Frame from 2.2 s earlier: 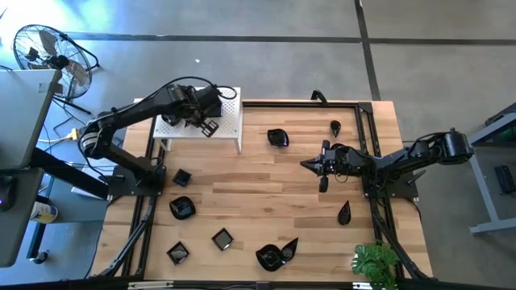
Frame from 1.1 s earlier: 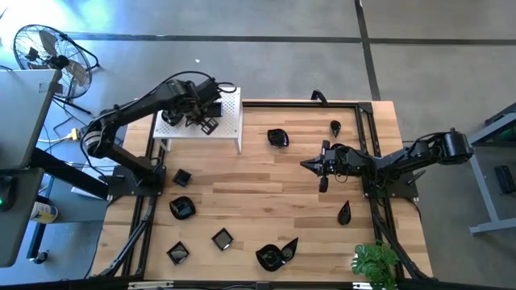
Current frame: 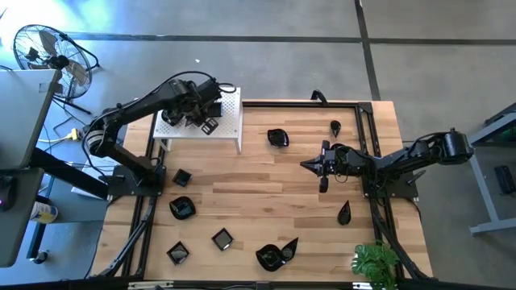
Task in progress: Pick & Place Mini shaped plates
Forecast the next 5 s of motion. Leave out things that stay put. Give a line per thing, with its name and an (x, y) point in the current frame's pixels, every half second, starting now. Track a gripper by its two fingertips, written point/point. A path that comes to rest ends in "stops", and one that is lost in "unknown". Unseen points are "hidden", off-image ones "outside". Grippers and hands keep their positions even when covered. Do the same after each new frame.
robot's left gripper: (198, 116)/(200, 118) (201, 115)/(202, 116) (202, 115)/(202, 115) (201, 115)/(201, 115) (201, 116)/(201, 116) (201, 116)/(201, 116) (202, 115)/(202, 115) (198, 117)/(198, 117) (198, 114)/(198, 114) (186, 109)/(186, 109) (184, 114)/(184, 114)

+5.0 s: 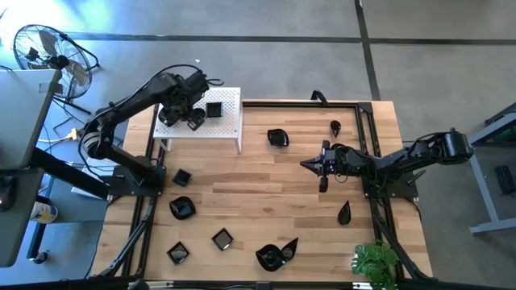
robot's left gripper: (184, 114)/(184, 114) (187, 118)/(187, 118) (188, 112)/(188, 112) (197, 111)/(197, 111) (194, 109)/(194, 109) (190, 108)/(190, 108) (206, 111)/(206, 111) (218, 125)/(218, 125) (221, 141)/(221, 141) stops
robot's right gripper: (300, 163)/(300, 163) (300, 163)/(300, 163) (300, 163)/(300, 163) (300, 163)/(300, 163) (300, 164)/(300, 164) (300, 164)/(300, 164) (300, 162)/(300, 162) (301, 152)/(301, 152) (305, 152)/(307, 150) (330, 165)/(335, 160) (331, 158)/(335, 155)

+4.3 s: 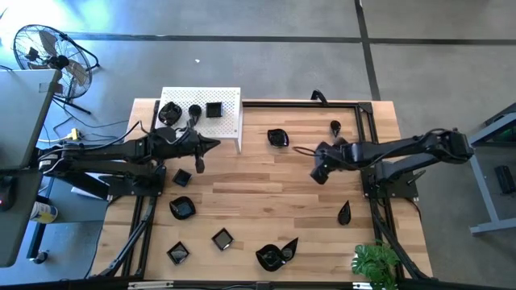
black leaf-shaped mini plate: hidden hidden (336, 158) (336, 158) (335, 158) (324, 161) (284, 176) (248, 181) (242, 182) (237, 182) (235, 182)
robot's left gripper: (221, 142)/(221, 142) (221, 143)/(221, 143) (221, 143)/(221, 143) (221, 143)/(221, 143) (221, 142)/(221, 142) (221, 142)/(221, 142) (221, 141)/(221, 141) (221, 141)/(221, 141) (221, 143)/(221, 143) (220, 155)/(220, 155) (223, 175)/(223, 175)
robot's right gripper: (318, 163)/(322, 157) (330, 160)/(335, 156) (331, 158)/(334, 155) (332, 157)/(334, 156) (333, 159)/(333, 158) (324, 160)/(324, 160) (278, 187)/(278, 187) (246, 192)/(246, 192) (236, 195)/(235, 192) (251, 184)/(251, 183) (281, 166)/(281, 165)

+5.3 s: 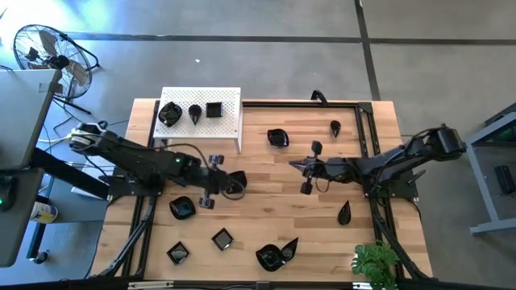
black leaf-shaped mini plate: (235, 182) (235, 182) (236, 181) (237, 180) (238, 179) (240, 172) (223, 145) (201, 126) (180, 117) (171, 115) (170, 114)
robot's left gripper: (227, 182)/(226, 186) (228, 189)/(226, 194) (232, 189)/(229, 193) (229, 191)/(229, 191) (228, 190)/(228, 190) (232, 180)/(232, 180) (216, 153)/(216, 153) (194, 135)/(194, 135) (176, 128)/(176, 128) (167, 122)/(167, 122) (165, 125)/(165, 125)

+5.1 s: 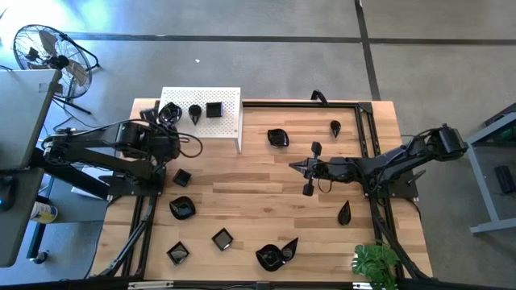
robot's left gripper: (168, 128)/(168, 128) (171, 126)/(171, 126) (174, 124)/(174, 124) (188, 117)/(188, 117) (182, 121)/(182, 121) (177, 121)/(177, 121) (171, 120)/(171, 120) (161, 125)/(161, 125) (169, 121)/(169, 121) (186, 142)/(186, 142) (188, 163)/(188, 163)

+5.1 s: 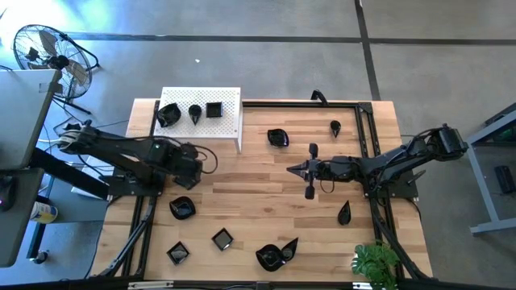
black square mini plate: (182, 177) (182, 177) (182, 177) (182, 177) (182, 177) (182, 177) (183, 176) (190, 168) (197, 149) (204, 129) (210, 113)
robot's left gripper: (187, 166)/(187, 166) (185, 174)/(188, 177) (180, 176)/(186, 181) (182, 178)/(189, 182) (183, 179)/(189, 182) (185, 179)/(188, 182) (186, 182)/(186, 183) (196, 181)/(196, 181) (208, 165)/(208, 165) (205, 134)/(205, 134) (206, 117)/(206, 117)

